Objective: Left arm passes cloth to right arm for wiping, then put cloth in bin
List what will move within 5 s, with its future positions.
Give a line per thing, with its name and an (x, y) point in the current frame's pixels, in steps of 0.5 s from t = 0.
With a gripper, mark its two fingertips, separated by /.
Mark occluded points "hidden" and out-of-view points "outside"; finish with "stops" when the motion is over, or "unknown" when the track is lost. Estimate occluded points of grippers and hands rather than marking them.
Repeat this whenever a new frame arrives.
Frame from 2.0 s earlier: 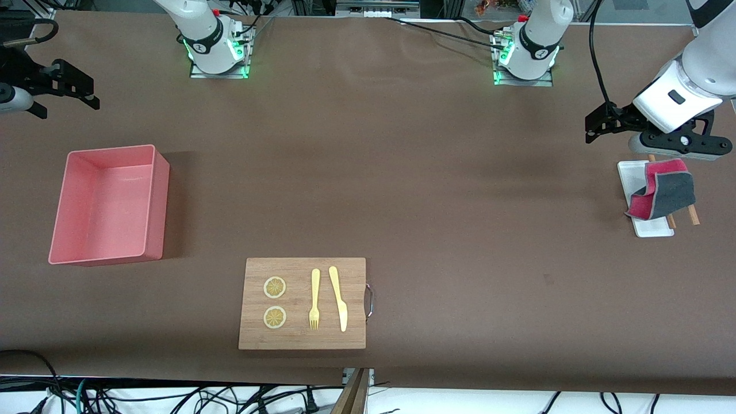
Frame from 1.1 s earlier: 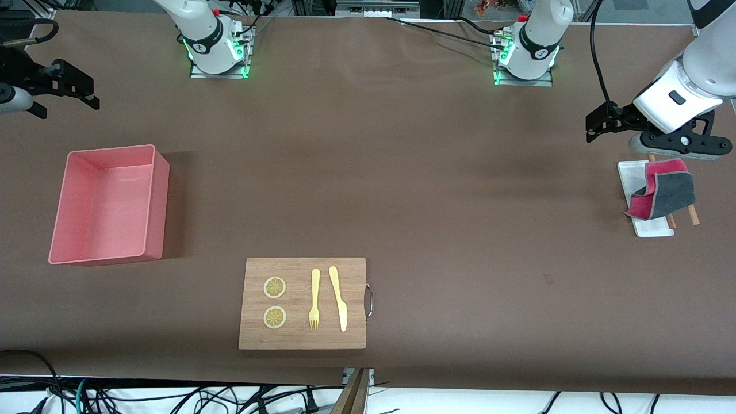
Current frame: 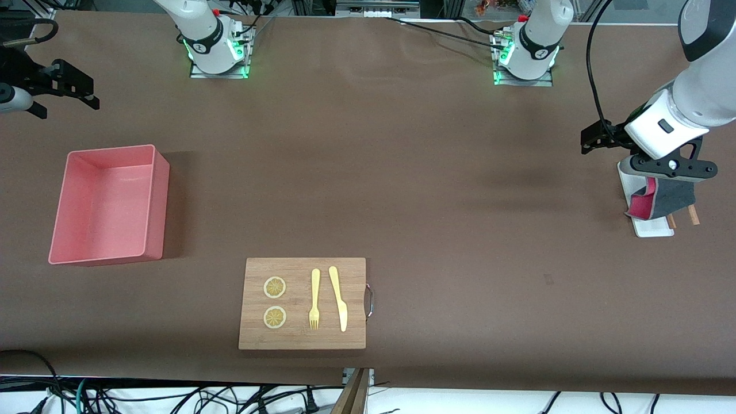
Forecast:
robot's left gripper: (584, 149)/(628, 155) (584, 149)/(628, 154) (588, 142)/(633, 147) (610, 137)/(658, 144) (628, 166)/(674, 173) (639, 185)/(679, 193) (650, 189)/(680, 194) (650, 189)/(679, 195) (651, 189)/(677, 194) (661, 189)/(665, 189) (665, 185)/(666, 186)

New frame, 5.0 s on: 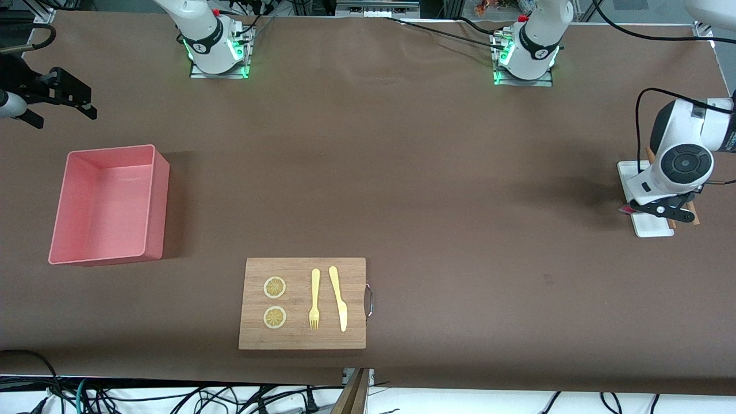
pink and grey cloth: (658, 189) (609, 180) (511, 180) (425, 200) (370, 224) (341, 220) (322, 217) (320, 212) (315, 202) (313, 195) (310, 189)
robot's left gripper: (665, 184)/(666, 185) (637, 168)/(639, 169) (531, 161)/(532, 162) (432, 186)/(433, 186) (379, 217)/(380, 217) (349, 207)/(350, 207) (337, 197)/(338, 197) (338, 200)/(339, 200) (327, 182)/(328, 183) (327, 175)/(328, 175) (324, 170)/(324, 171)
robot's right gripper: (44, 123)/(93, 115) (42, 124)/(91, 116) (41, 125)/(90, 116) (55, 141)/(100, 132) (80, 155)/(120, 147) (126, 160)/(162, 154) (183, 183)/(211, 156) (216, 212)/(227, 176) (246, 250)/(251, 212) (291, 257)/(295, 218) (284, 241)/(287, 205)

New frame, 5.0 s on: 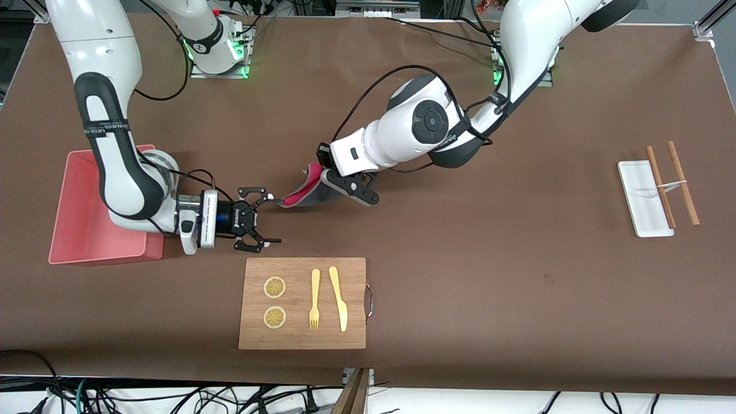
pink and grey cloth: (309, 189) (300, 173) (301, 171) (303, 174) (306, 178) (306, 197) (288, 216) (240, 181) (213, 179) (207, 197) (227, 199)
robot's left gripper: (323, 169)/(323, 169) (315, 155)/(316, 156) (316, 156)/(317, 157) (317, 157)/(318, 157) (317, 157)/(318, 157) (317, 158)/(327, 163) (381, 165)/(415, 177) (477, 185)/(516, 189) (539, 176)/(584, 178) (614, 151)/(664, 149) (608, 139)/(655, 141)
robot's right gripper: (282, 239)/(284, 202) (284, 211)/(283, 178) (287, 203)/(286, 169) (299, 204)/(299, 175) (305, 201)/(306, 197) (303, 206)/(303, 205) (273, 200)/(274, 200) (225, 155)/(225, 155) (189, 159)/(190, 159) (198, 188)/(198, 188) (233, 202)/(234, 202)

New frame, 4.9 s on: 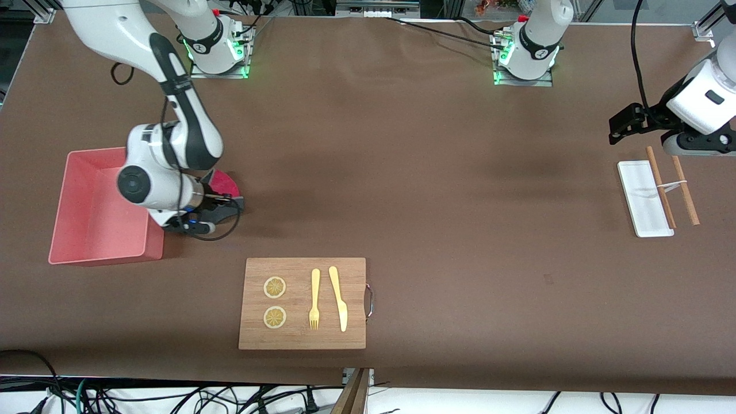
pink and grey cloth: (221, 197) (250, 209) (269, 204) (286, 199) (298, 194) (249, 195) (203, 195) (159, 191) (110, 172) (84, 169) (107, 189)
robot's right gripper: (222, 201)/(223, 201) (282, 201)/(283, 201) (342, 194)/(343, 195) (335, 189)/(335, 189) (272, 198)/(273, 198) (217, 202)/(217, 202) (172, 201)/(172, 201) (122, 181)/(122, 182) (62, 151)/(62, 151) (37, 142)/(38, 143) (73, 177)/(74, 177)

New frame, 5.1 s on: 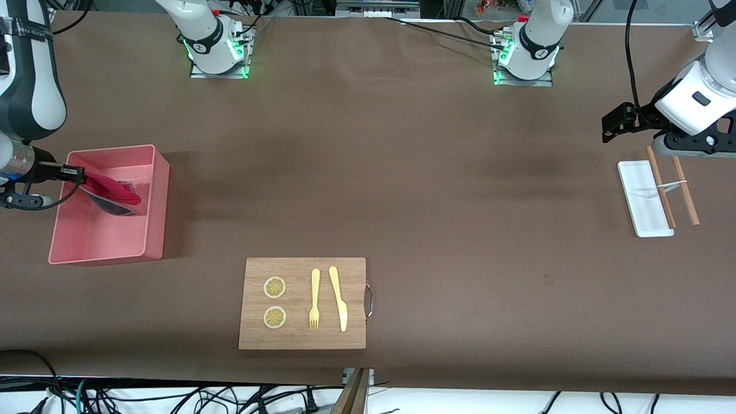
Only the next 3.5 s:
robot's right gripper: (78, 179)/(83, 179) (73, 179)/(101, 182) (76, 157)/(115, 161) (71, 153)/(113, 155) (69, 146)/(113, 148) (67, 139)/(113, 141) stops

